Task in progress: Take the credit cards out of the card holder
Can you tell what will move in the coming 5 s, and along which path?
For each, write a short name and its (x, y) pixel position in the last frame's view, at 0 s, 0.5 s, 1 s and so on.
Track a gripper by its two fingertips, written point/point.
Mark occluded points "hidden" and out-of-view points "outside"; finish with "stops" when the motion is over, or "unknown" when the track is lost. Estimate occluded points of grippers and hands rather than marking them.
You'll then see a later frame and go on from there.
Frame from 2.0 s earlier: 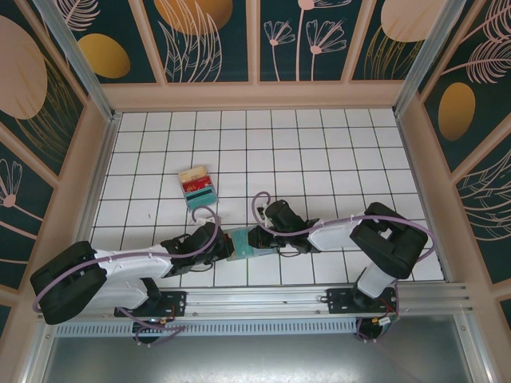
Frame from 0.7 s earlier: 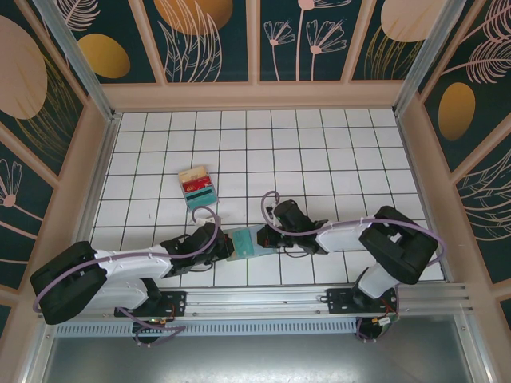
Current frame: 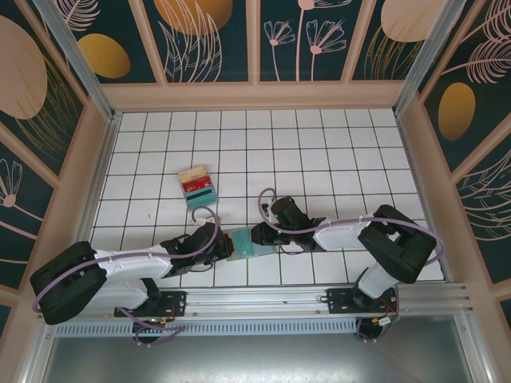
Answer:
teal credit card: (244, 243) (244, 243) (245, 242) (250, 240) (258, 237) (264, 231) (268, 222) (266, 221) (262, 221) (260, 222) (258, 224)
robot's left gripper: (234, 244)/(234, 244) (234, 244)/(234, 244) (234, 244)/(234, 244) (234, 244)/(234, 244) (233, 244)/(234, 244) (230, 244)/(235, 243) (233, 226)/(242, 223) (245, 223)/(250, 221) stops
robot's right gripper: (248, 236)/(251, 236) (247, 239)/(249, 239) (247, 239)/(247, 239) (255, 238)/(255, 238) (261, 236)/(261, 236) (268, 227)/(268, 227) (275, 220)/(276, 220) (274, 219)/(274, 219) (270, 219)/(270, 219) stops

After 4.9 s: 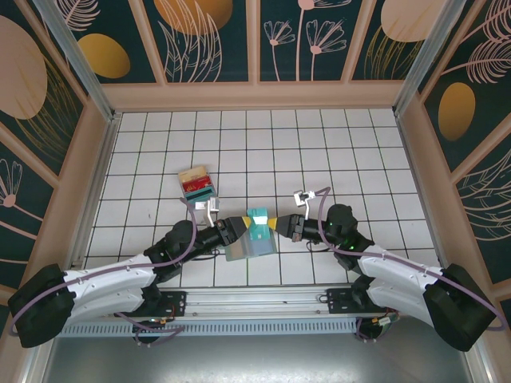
robot's left gripper: (247, 221)/(251, 220) (252, 223)/(253, 222) (250, 224)/(251, 224) (234, 210)/(234, 210) (216, 190)/(217, 190) (210, 185)/(210, 185) (204, 184)/(204, 184) (205, 190)/(205, 191) (204, 194)/(204, 195) (203, 194)/(204, 196) (196, 185)/(200, 192)
robot's right gripper: (268, 221)/(268, 221) (267, 221)/(267, 221) (266, 224)/(272, 220) (271, 221)/(283, 212) (279, 224)/(292, 213) (276, 231)/(288, 217) stops

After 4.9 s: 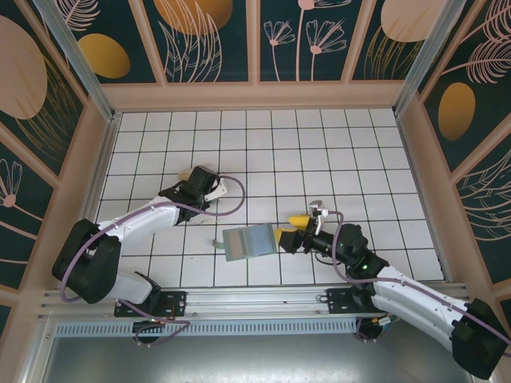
gold credit card with black stripe: (236, 244) (236, 244) (236, 244) (236, 244) (236, 244) (236, 244) (237, 244) (239, 243) (245, 241) (247, 241) (241, 242)
robot's left gripper: (197, 186)/(201, 193) (194, 168)/(208, 184) (200, 165)/(221, 171) (209, 216)/(222, 213) (227, 240)/(239, 235) (230, 241)/(242, 236) (229, 243)/(242, 238) (235, 243)/(247, 238) (241, 241)/(253, 236) (241, 239)/(254, 234) (236, 241)/(241, 240)
robot's right gripper: (275, 231)/(288, 218) (275, 231)/(288, 218) (274, 226)/(286, 219) (269, 234)/(278, 231) (268, 236)/(276, 234) (267, 236)/(274, 234) (267, 237)/(273, 235) (266, 238)/(273, 236) (266, 238)/(273, 236) (266, 236)/(275, 234) (266, 227)/(272, 225)

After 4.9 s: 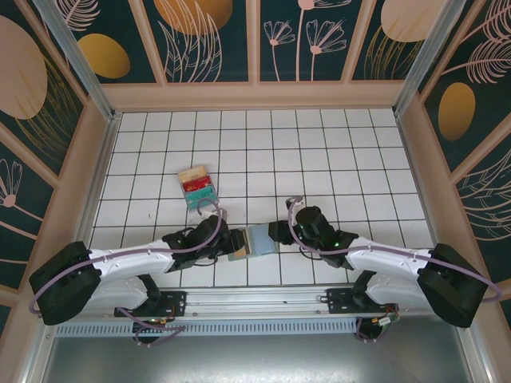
robot's left gripper: (235, 240)/(244, 238) (235, 243)/(237, 243) stops
robot's right gripper: (267, 226)/(275, 224) (255, 233)/(259, 232) (252, 238)/(257, 237) (249, 240)/(253, 240) (250, 239)/(254, 239) stops

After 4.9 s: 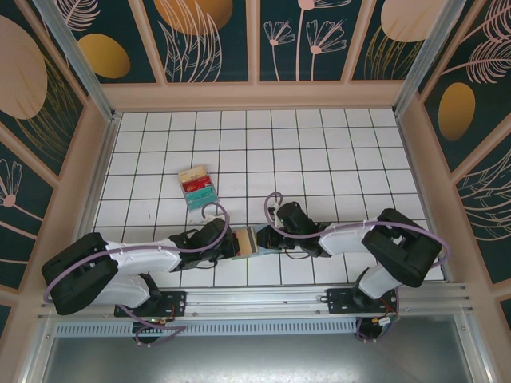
gold credit card with black stripe: (248, 241) (248, 241) (248, 241) (251, 240) (254, 239) (255, 239) (262, 235) (273, 227) (270, 218) (265, 217) (261, 218)
robot's left gripper: (239, 245)/(239, 244) (239, 245)/(239, 244) (239, 244)/(240, 244) (239, 244)/(240, 244) (239, 244)/(240, 244) (240, 243)/(241, 243) (240, 243)/(241, 243) (240, 243)/(240, 243) (232, 222)/(241, 220) (243, 220)/(247, 218) (252, 221)/(253, 221)
robot's right gripper: (254, 239)/(256, 239) (253, 240)/(255, 240) (253, 240)/(253, 240) (259, 238)/(259, 238) (262, 237)/(262, 237) (258, 238)/(260, 238) (266, 235)/(267, 235) (279, 227)/(279, 227) (277, 219)/(277, 219) (272, 218)/(272, 218) (266, 222)/(266, 222)

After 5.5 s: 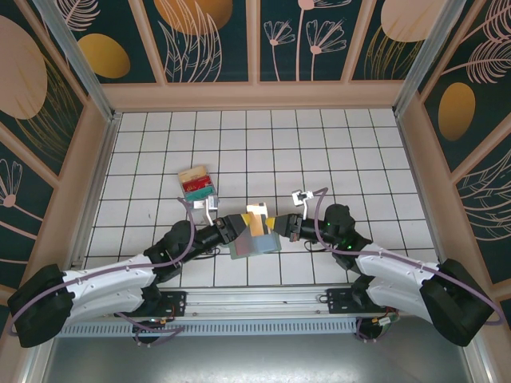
gold credit card with black stripe: (258, 219) (256, 220) (251, 219) (244, 216) hidden hidden hidden hidden hidden hidden hidden
robot's left gripper: (247, 217)/(250, 216) (251, 221)/(253, 221) (249, 220)/(249, 220) (235, 210)/(235, 210) (214, 196)/(214, 196) (201, 177)/(201, 178) (201, 171)/(201, 171) (195, 174)/(195, 174) (199, 174)/(200, 174) (198, 175)/(199, 176) (197, 175)/(199, 178)
robot's right gripper: (266, 221)/(266, 220) (263, 222)/(263, 222) (260, 223)/(266, 217) (263, 217)/(278, 207) (265, 218)/(282, 209) (267, 218)/(283, 207) (266, 219)/(283, 209) (265, 220)/(282, 210) stops

